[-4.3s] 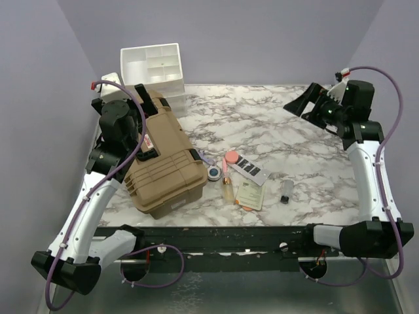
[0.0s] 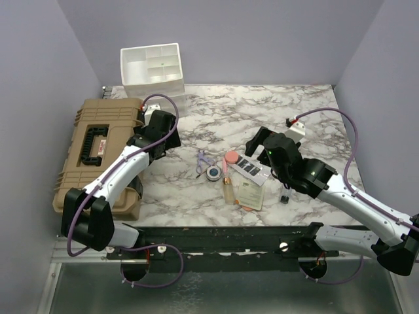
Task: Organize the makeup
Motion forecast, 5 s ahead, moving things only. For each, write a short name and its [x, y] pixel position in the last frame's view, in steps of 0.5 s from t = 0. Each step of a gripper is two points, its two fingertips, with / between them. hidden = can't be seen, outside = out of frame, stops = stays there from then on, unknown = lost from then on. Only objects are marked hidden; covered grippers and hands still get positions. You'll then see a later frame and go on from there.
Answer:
tan hard case: [101, 158] [90, 158] stops
white drawer organizer: [154, 81] [154, 81] [154, 81] [154, 81] [154, 81] [154, 81] [156, 81] [186, 89] [214, 96] [214, 96] [217, 99]
robot's left gripper: [150, 146]/[172, 141] [139, 146]/[162, 141] [153, 111]/[175, 107] [177, 77]/[196, 74] [183, 77]/[201, 74] [177, 63]/[197, 60] [181, 74]/[200, 72] [222, 86]/[241, 87] [238, 97]/[257, 99] [201, 75]/[223, 78] [171, 74]/[189, 73]
robot's right gripper: [248, 142]/[271, 151] [249, 143]/[271, 152] [237, 145]/[260, 151] [230, 150]/[253, 154] [231, 153]/[253, 158] [231, 155]/[253, 160] [232, 156]/[253, 161] [242, 158]/[262, 166] [259, 152]/[278, 163] [256, 124]/[273, 136] [235, 90]/[250, 101]

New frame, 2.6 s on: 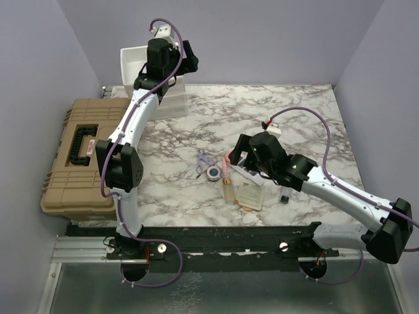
white drawer organizer: [154, 81] [156, 81] [190, 90] [214, 96] [214, 96] [217, 99] [220, 103] [223, 107] [210, 108] [207, 105] [208, 104]
robot's left gripper: [177, 63]/[196, 60] [183, 74]/[202, 73] [227, 87]/[245, 89] [237, 95]/[257, 97] [190, 73]/[212, 74] [174, 78]/[191, 76] [191, 87]/[205, 88] [196, 107]/[210, 109] [178, 116]/[196, 116] [164, 112]/[186, 111] [158, 101]/[180, 99]
robot's right gripper: [231, 155]/[253, 160] [232, 156]/[254, 162] [244, 158]/[264, 166] [260, 150]/[278, 162] [256, 117]/[273, 130] [234, 90]/[248, 100] [230, 89]/[246, 95] [230, 98]/[247, 101] [213, 104]/[229, 104] [226, 91]/[242, 97] [229, 78]/[244, 85]

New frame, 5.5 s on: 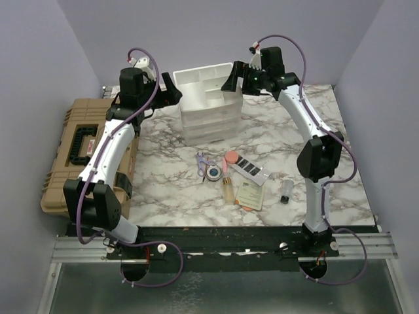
white drawer organizer: [209, 103] [209, 103] [205, 98] [210, 95] [212, 95] [213, 95] [214, 95] [215, 95] [215, 95] stops
robot's left gripper: [162, 97]/[181, 94] [170, 90]/[185, 88] [174, 97]/[187, 94] [185, 100]/[197, 97] [196, 104]/[207, 102] [187, 99]/[202, 96] [190, 96]/[201, 93] [193, 97]/[200, 95] [194, 96]/[199, 95] [195, 96]/[199, 95] [194, 93]/[197, 92]
robot's right gripper: [223, 89]/[239, 92] [238, 96]/[250, 105] [215, 94]/[224, 103] [219, 98]/[226, 108] [220, 103]/[224, 112] [221, 101]/[223, 108] [224, 100]/[224, 106] [225, 101]/[225, 109] [223, 98]/[224, 106] [224, 102]/[224, 107] [226, 108]/[225, 112]

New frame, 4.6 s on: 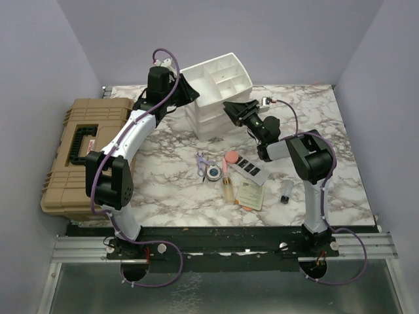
robot's left gripper: [195, 96]/[199, 95] [194, 93]/[197, 91] [195, 91]/[197, 90] [195, 91]/[197, 89] [195, 91]/[197, 90] [195, 91]/[197, 90] [195, 91]/[197, 90] [195, 91]/[197, 90] [195, 90]/[197, 89] [194, 91]/[198, 89] [181, 95]/[199, 88]
robot's right gripper: [224, 103]/[224, 108] [226, 108]/[225, 112] [227, 114]/[227, 117] [231, 119]/[231, 122] [237, 100]/[245, 106] [250, 101]/[270, 106] [247, 102]/[267, 105] [245, 110]/[262, 109] [245, 113]/[262, 109] [244, 109]/[261, 104] [247, 101]/[266, 95]

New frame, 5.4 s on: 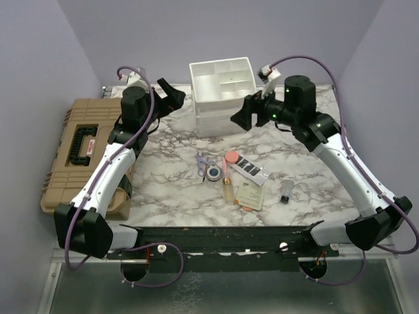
robot's left gripper: [165, 101]/[184, 93] [169, 115]/[187, 111] [168, 125]/[189, 123] [158, 138]/[180, 135] [156, 139]/[178, 136] [156, 140]/[178, 137] [155, 140]/[177, 137] [154, 141]/[176, 138] [150, 140]/[172, 137] stops
robot's right gripper: [231, 118]/[245, 109] [234, 146]/[245, 139] [209, 162]/[217, 155] [204, 159]/[211, 153] [201, 161]/[206, 154] [202, 163]/[206, 156] [204, 165]/[207, 159] [202, 165]/[203, 164] [197, 159]/[198, 158] [199, 161]/[202, 157] [207, 164]/[218, 154]

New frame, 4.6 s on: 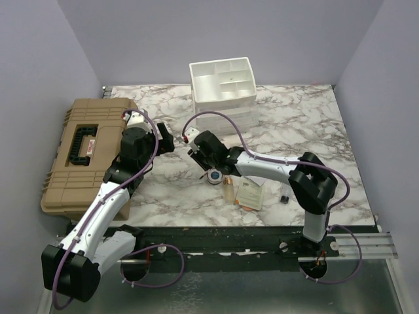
robot's left gripper: [149, 140]/[172, 136] [149, 140]/[172, 136] [149, 140]/[172, 137] [149, 140]/[172, 137] [149, 140]/[172, 137] [136, 138]/[160, 132] [127, 139]/[151, 130] stops
robot's right gripper: [200, 161]/[204, 156] [207, 163]/[218, 153] [209, 160]/[218, 152] [210, 159]/[215, 154] [203, 156]/[207, 151] [196, 157]/[199, 153] [196, 146]/[200, 142] [207, 158]/[212, 153] [203, 194]/[207, 188] [199, 207]/[204, 202] [201, 207]/[206, 203]

